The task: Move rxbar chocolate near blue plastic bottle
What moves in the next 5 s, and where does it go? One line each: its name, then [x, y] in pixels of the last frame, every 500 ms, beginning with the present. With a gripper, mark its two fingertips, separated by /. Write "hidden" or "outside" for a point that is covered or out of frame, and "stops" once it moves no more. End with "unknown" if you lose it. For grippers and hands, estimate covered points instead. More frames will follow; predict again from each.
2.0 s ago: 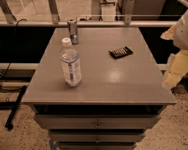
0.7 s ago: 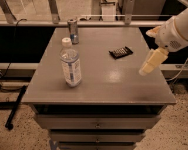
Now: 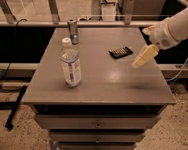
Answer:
black chocolate rxbar: [121, 53] [121, 53] [121, 53] [121, 53] [121, 53] [121, 52] [121, 51] [120, 45] [119, 39] [119, 35] [118, 34]
robot gripper: [134, 65]/[143, 30] [127, 63]/[139, 32] [119, 63]/[132, 36] [111, 63]/[126, 40] [108, 63]/[124, 43] [109, 59]/[122, 45] [111, 54]/[120, 45] [112, 49]/[119, 39] [111, 43]/[118, 33] [111, 39]/[118, 28] [110, 38]/[116, 27]

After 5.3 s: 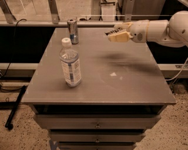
black chocolate rxbar: [117, 33] [110, 33] [102, 35] [97, 40] [101, 46] [102, 54] [100, 64] [96, 70] [92, 71] [91, 72] [90, 75]
robot gripper: [109, 38]/[115, 27] [103, 39]/[108, 27] [95, 41]/[100, 28] [91, 46]/[95, 33] [95, 52]/[97, 38] [97, 61]/[97, 46] [95, 72]/[94, 56] [92, 77]/[90, 61] [88, 79]/[86, 64] [86, 80]/[85, 62] [90, 83]/[87, 57]

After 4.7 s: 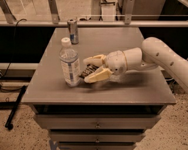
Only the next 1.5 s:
black chocolate rxbar: [90, 72] [90, 76] stops
robot gripper: [86, 80]/[84, 61] [92, 85]/[88, 55] [102, 77]/[101, 46] [111, 68]/[113, 39]

